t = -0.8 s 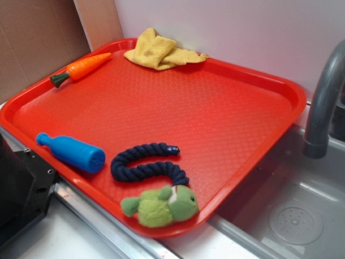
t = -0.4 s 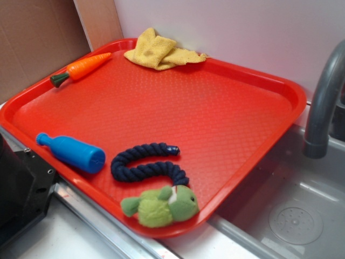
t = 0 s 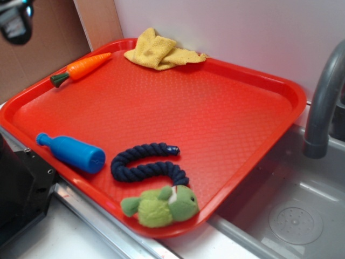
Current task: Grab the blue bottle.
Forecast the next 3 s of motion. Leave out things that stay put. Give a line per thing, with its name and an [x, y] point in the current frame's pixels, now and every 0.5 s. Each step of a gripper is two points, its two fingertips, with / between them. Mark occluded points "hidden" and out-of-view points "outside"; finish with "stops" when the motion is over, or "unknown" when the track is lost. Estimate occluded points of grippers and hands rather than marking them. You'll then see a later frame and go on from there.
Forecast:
blue plastic bottle: [73, 153] [73, 153] [73, 153] [73, 153] [82, 146] [86, 123] [46, 64]
robot's right gripper: [30, 15]/[35, 32] [51, 48]/[42, 73] [51, 48]/[42, 73] [71, 105]/[58, 134] [97, 140]/[84, 170] [99, 123]/[95, 141] [59, 64]/[66, 77]

